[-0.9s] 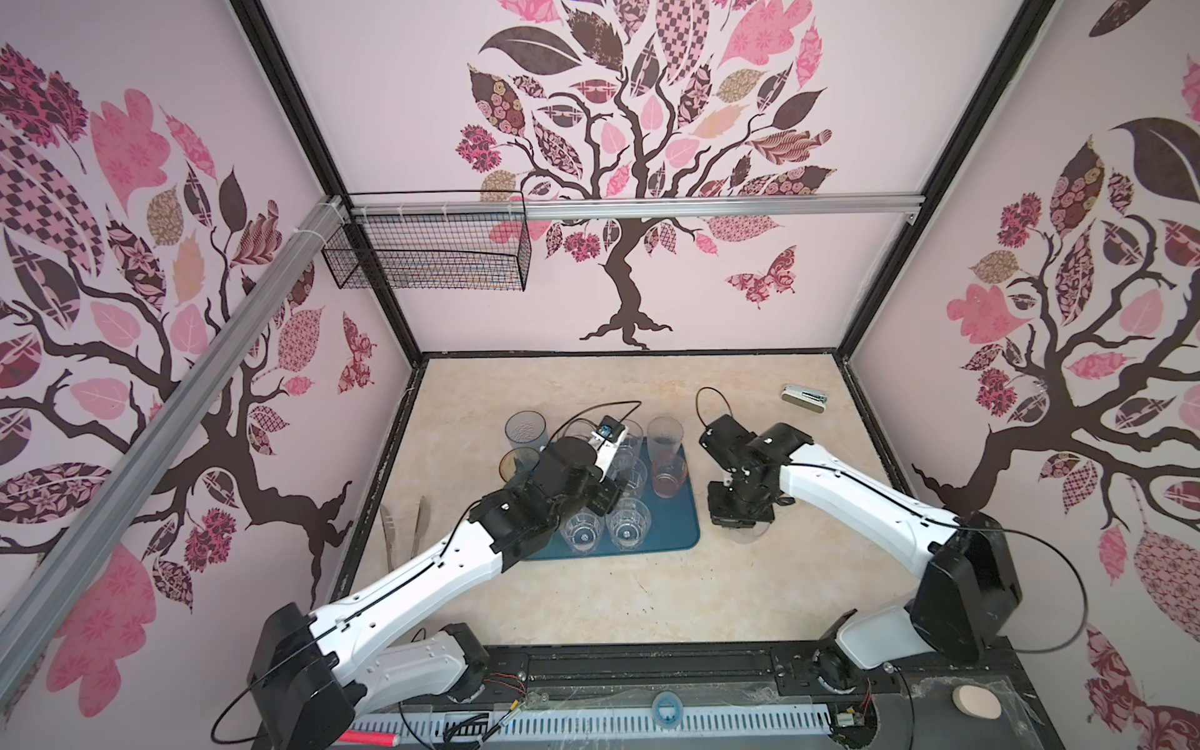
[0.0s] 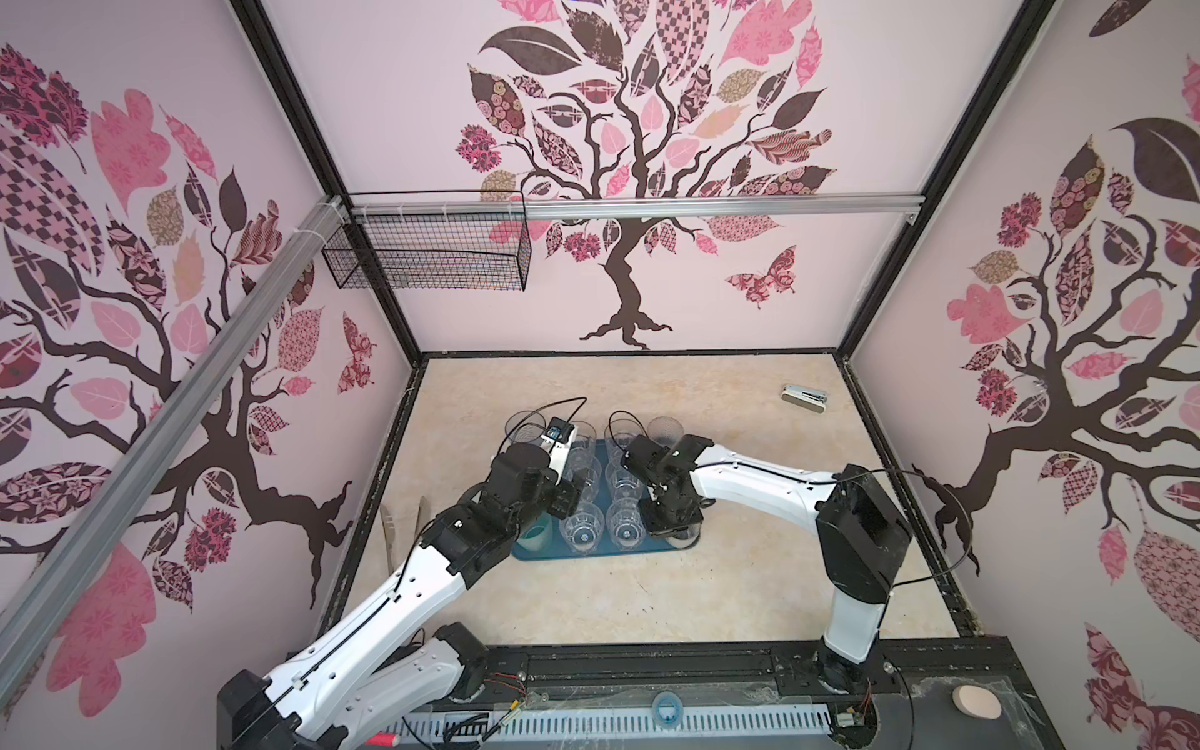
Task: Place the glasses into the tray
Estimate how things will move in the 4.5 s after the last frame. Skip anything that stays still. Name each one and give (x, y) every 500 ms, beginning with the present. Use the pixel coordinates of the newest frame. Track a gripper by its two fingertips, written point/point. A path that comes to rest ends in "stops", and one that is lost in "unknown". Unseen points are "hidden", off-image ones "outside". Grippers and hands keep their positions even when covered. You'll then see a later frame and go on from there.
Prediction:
robot's left gripper: (555, 456)/(586, 472) (558, 458)/(588, 473) (545, 456)/(577, 469) (419, 457)/(454, 442) (430, 481)/(462, 467) (447, 466)/(479, 457) (450, 456)/(482, 448) stops
robot's right gripper: (661, 536)/(664, 535) (652, 535)/(665, 532) (659, 495)/(681, 489) (768, 429)/(820, 437) (780, 444)/(829, 455) stops

